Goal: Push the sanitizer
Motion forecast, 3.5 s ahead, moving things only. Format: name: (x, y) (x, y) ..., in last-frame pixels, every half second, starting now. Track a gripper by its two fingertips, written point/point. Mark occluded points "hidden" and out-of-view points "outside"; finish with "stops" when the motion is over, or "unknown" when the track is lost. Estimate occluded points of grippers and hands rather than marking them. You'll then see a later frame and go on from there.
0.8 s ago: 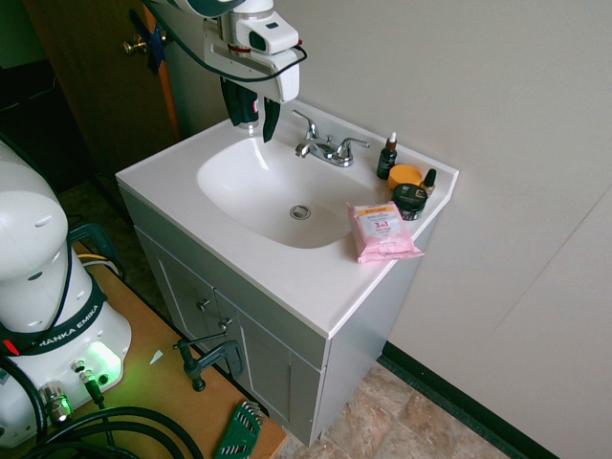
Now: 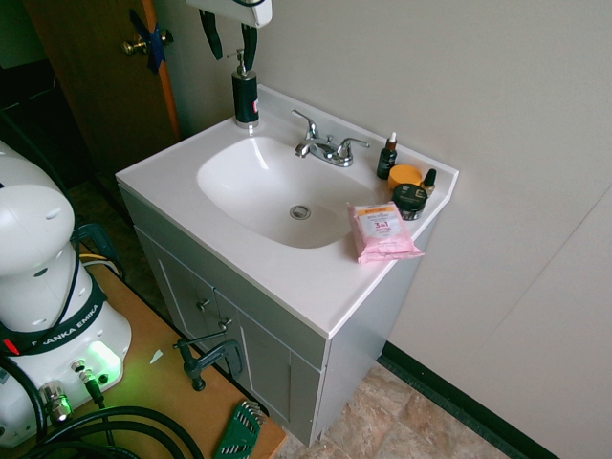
gripper: (250, 64)/(222, 53) (245, 33)/(222, 24) (249, 38)/(237, 34) (250, 38)/(249, 37) (245, 44)/(245, 44) (243, 49)/(243, 49) (244, 43)/(244, 43) (262, 60)/(262, 60)

